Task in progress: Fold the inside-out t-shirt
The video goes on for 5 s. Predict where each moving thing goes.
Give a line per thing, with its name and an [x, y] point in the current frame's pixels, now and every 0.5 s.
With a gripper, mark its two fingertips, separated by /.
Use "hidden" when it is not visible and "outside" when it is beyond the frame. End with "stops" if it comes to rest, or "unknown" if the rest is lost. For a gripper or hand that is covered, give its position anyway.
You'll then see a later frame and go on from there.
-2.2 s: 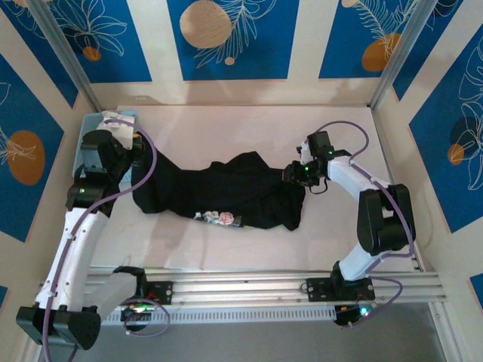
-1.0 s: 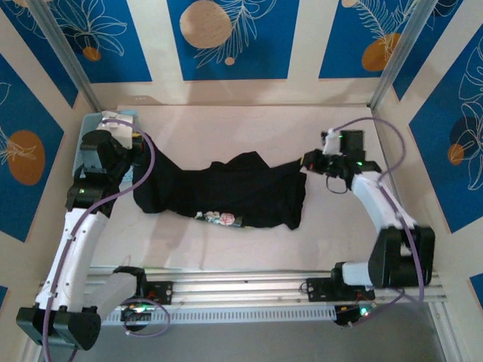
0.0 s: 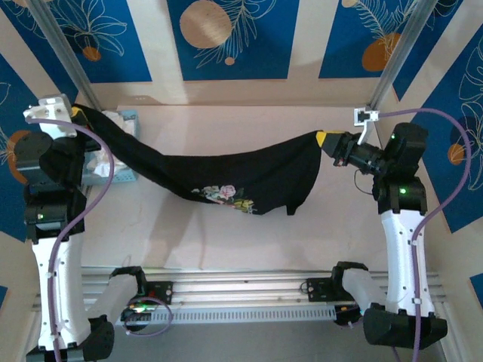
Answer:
black floral t-shirt: [219, 176] [216, 185] [214, 192] [214, 192] [214, 192] [214, 192] [214, 192] [214, 192] [218, 188] [222, 183] [219, 154]
robot's left gripper: [74, 109]/[74, 109] [100, 130]/[100, 130] [108, 132]/[108, 132] [110, 132]/[110, 132] [111, 131]/[111, 131] [111, 131]/[111, 131] [112, 131]/[112, 131] [112, 131]/[112, 131] [87, 108]/[87, 108] [20, 63]/[20, 63] [109, 62]/[109, 62]
robot's right gripper: [319, 133]/[319, 133] [287, 172]/[287, 172] [281, 178]/[283, 179] [286, 180]/[293, 182] [283, 189]/[294, 188] [283, 181]/[295, 182] [283, 181]/[289, 182] [287, 178]/[287, 178] [331, 121]/[331, 121] [386, 102]/[386, 102] [335, 81]/[335, 81]

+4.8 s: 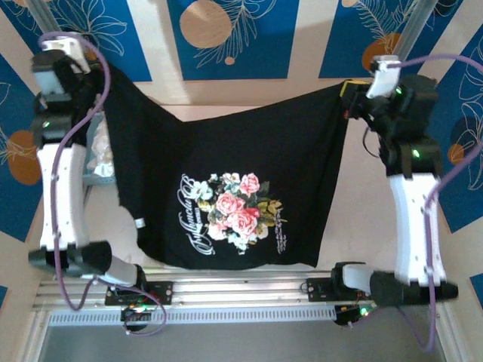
black floral t-shirt: [225, 179] [211, 115] [216, 152] [222, 179] [230, 173] [231, 181] [231, 181] [231, 181] [230, 181] [228, 180] [225, 179]
robot's left gripper: [96, 63]/[96, 63] [79, 37]/[79, 37] outside [74, 9]/[74, 9] [152, 52]/[159, 52] [172, 105]/[187, 103] [273, 190]/[279, 206] [294, 210]/[295, 221] [285, 217]/[285, 217] [276, 217]/[276, 217] [258, 201]/[258, 201]
robot's right gripper: [349, 83]/[349, 83] [351, 69]/[351, 69] [410, 92]/[410, 92] [378, 63]/[378, 63] [323, 78]/[331, 78] [315, 129]/[331, 132] [312, 196]/[326, 202] [316, 199]/[329, 207] [306, 206]/[320, 212] [307, 213]/[309, 214] [289, 181]/[290, 181]

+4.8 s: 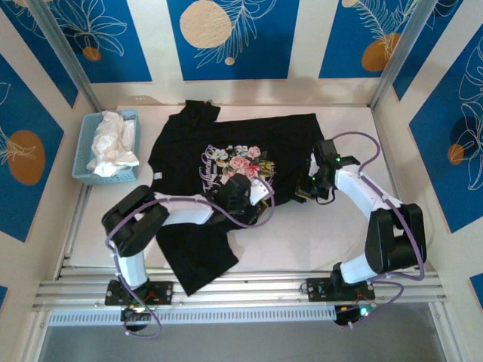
robot's left gripper: [266, 205]/[266, 205] [251, 203]/[251, 203] [251, 204]/[251, 204] [251, 204]/[251, 204] [252, 202]/[252, 202] stops
robot's right gripper: [300, 193]/[300, 193] [286, 176]/[288, 176] [290, 180]/[300, 181] [282, 189]/[289, 190] [291, 174]/[291, 174] [286, 181]/[286, 181] [289, 170]/[290, 170] [289, 176]/[295, 179] [282, 172]/[292, 172] [282, 174]/[286, 173] [286, 171]/[286, 171]

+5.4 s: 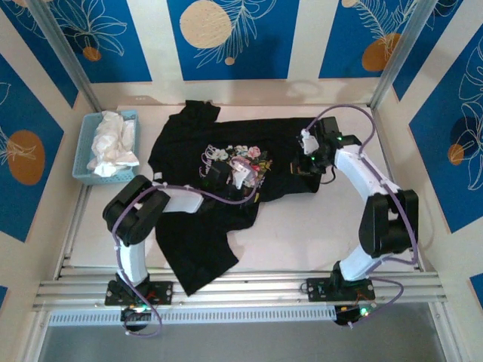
black floral t-shirt: [225, 177] [225, 178] [226, 178] [228, 174] [230, 168] [230, 165] [230, 162] [230, 161] [233, 164] [237, 169] [233, 164]
robot's left gripper: [259, 196]/[259, 196] [266, 192]/[270, 195] [207, 196]/[223, 201] [197, 189]/[212, 189] [212, 156]/[226, 155] [178, 215]/[196, 216] [183, 240]/[198, 244] [190, 238]/[190, 238] [158, 144]/[158, 144] [91, 82]/[91, 82] [122, 52]/[122, 52]
robot's right gripper: [294, 170]/[294, 170] [306, 174]/[306, 174] [321, 163]/[321, 163] [321, 162]/[321, 162] [325, 158]/[325, 158] [319, 161]/[319, 161] [318, 160]/[318, 160] [318, 161]/[318, 161] [335, 129]/[335, 129] [374, 105]/[374, 105] [354, 87]/[354, 87]

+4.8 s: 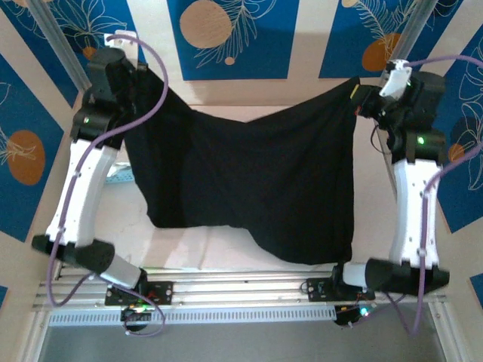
black floral t-shirt: [240, 173] [222, 152] [212, 148] [231, 180] [237, 175] stops
robot's left gripper: [125, 59]/[125, 59] [86, 44]/[86, 44] outside [128, 20]/[128, 20] [171, 89]/[187, 91] [172, 131]/[190, 124] [187, 181]/[204, 177] [190, 186]/[208, 182] [188, 194]/[208, 192] [180, 230]/[197, 231] [170, 262]/[188, 262]
robot's right gripper: [358, 89]/[358, 89] [367, 76]/[367, 76] [412, 92]/[412, 92] [375, 75]/[375, 75] [321, 102]/[329, 103] [302, 144]/[315, 147] [324, 194]/[336, 201] [325, 214]/[336, 222] [328, 220]/[332, 222] [326, 213]/[326, 213] [322, 210]/[322, 210]

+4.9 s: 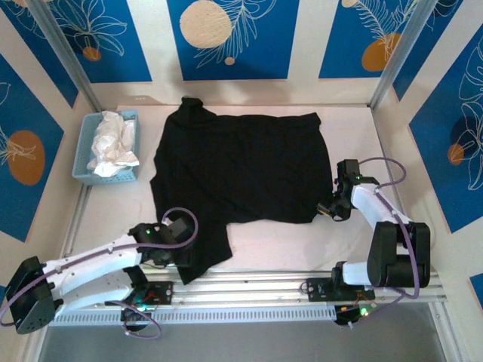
black floral t-shirt: [235, 177] [235, 177] [235, 177] [238, 169] [240, 162] [239, 163] [239, 165] [239, 163] [239, 158] [239, 160] [238, 167]
robot's left gripper: [170, 257]/[187, 258] [178, 271]/[190, 271] [185, 271]/[185, 271] [171, 222]/[171, 222] [155, 199]/[155, 199] [152, 226]/[152, 226] [156, 233]/[156, 233] [162, 195]/[162, 195] [156, 177]/[156, 177] [146, 203]/[146, 203] [156, 211]/[156, 211]
robot's right gripper: [323, 210]/[323, 210] [320, 208]/[320, 208] [321, 209]/[321, 209] [329, 202]/[329, 202] [332, 197]/[332, 197] [339, 192]/[339, 192] [338, 191]/[338, 191] [332, 178]/[333, 179] [330, 172]/[330, 173] [336, 190]/[338, 191] [326, 197]/[329, 200]

